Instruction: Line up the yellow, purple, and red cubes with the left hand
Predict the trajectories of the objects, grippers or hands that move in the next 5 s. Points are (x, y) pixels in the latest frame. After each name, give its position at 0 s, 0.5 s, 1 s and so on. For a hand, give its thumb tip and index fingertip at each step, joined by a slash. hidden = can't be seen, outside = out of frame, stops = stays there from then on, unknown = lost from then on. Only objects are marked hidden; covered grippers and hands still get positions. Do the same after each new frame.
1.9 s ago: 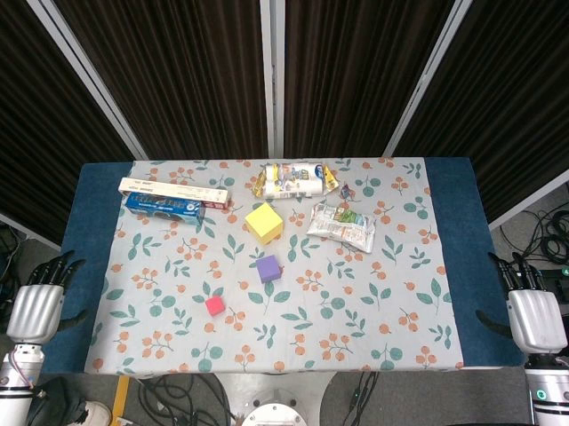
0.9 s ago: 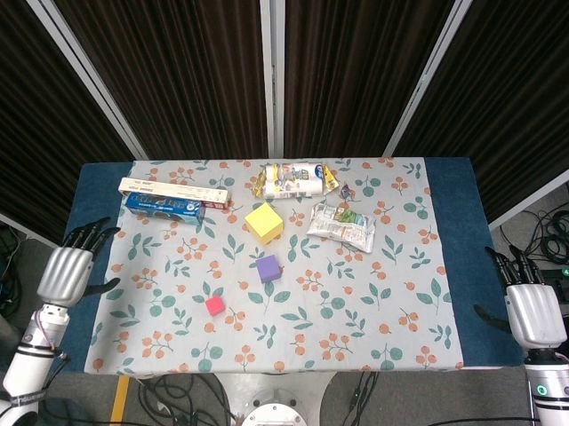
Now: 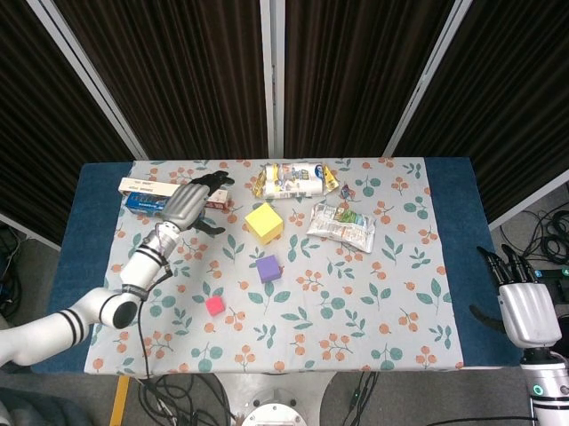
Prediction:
yellow cube: (264, 223) (264, 223) (264, 223) (262, 221) (259, 222) (251, 227) (241, 235) (239, 240) stops
left robot hand: (225, 230)/(234, 183) (256, 238)/(267, 193) (267, 240)/(279, 197) (265, 235)/(272, 192) (259, 236)/(265, 196) (249, 242)/(259, 205) (239, 250)/(252, 215) (231, 254)/(250, 218) (245, 268)/(265, 234) (261, 280)/(283, 249) (262, 283)/(289, 255)

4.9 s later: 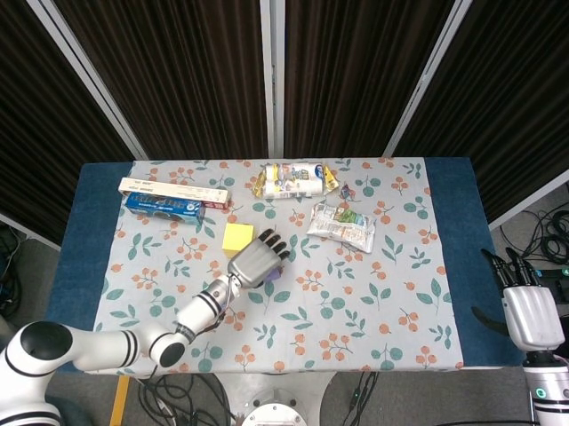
purple cube: (269, 269) (269, 269) (269, 269) (268, 270) (259, 278) (248, 273) (241, 271) hidden hidden (245, 263) (245, 263)
left robot hand: (262, 283)/(289, 255) (262, 281)/(287, 259) (262, 280)/(287, 262) (263, 280)/(288, 266) (253, 283)/(276, 272) (242, 279)/(266, 270) (234, 274)/(259, 267) (236, 273)/(260, 265) (239, 276)/(263, 269) (245, 279)/(269, 272) (248, 278)/(273, 270)
right robot hand: (472, 308)/(482, 249) (474, 307)/(484, 249) (475, 307)/(486, 249) (476, 307)/(487, 249) (476, 307)/(486, 249) (476, 308)/(487, 250) (476, 308)/(488, 250) (477, 309)/(489, 250) (477, 309)/(489, 250) (476, 309)/(489, 251) (480, 310)/(493, 252)

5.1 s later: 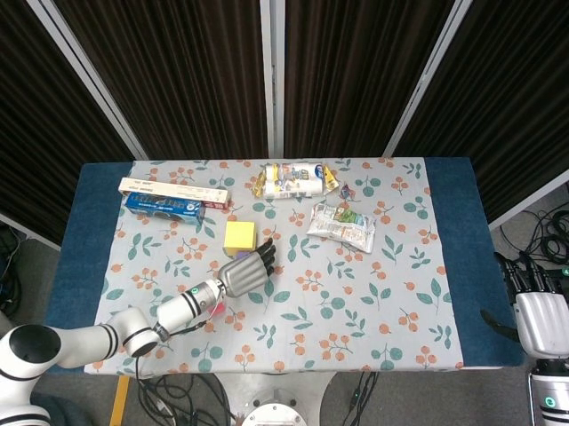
left robot hand: (248, 278)/(273, 269) (242, 275)/(265, 268) (237, 273)/(260, 264) (234, 280)/(259, 268) (218, 302)/(242, 284) (210, 312)/(232, 294) (208, 314)/(228, 298) (218, 305)/(239, 295) (231, 292)/(254, 287) (234, 288)/(258, 285) (230, 292)/(253, 289)

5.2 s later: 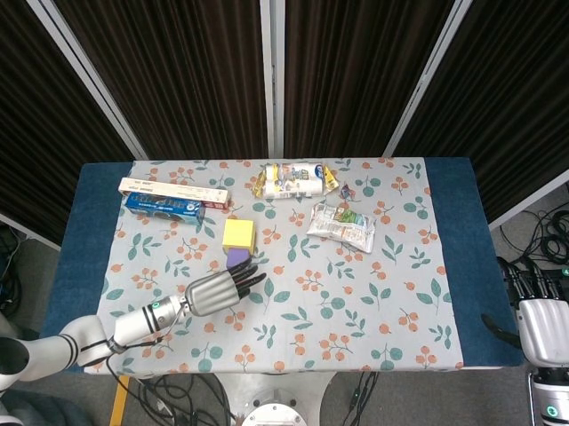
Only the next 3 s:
left robot hand: (228, 294)/(250, 291) (233, 293)/(261, 282) (240, 291)/(271, 281) (242, 288)/(274, 280) (239, 283)/(270, 274) (225, 277)/(253, 264) (166, 260)/(174, 224)

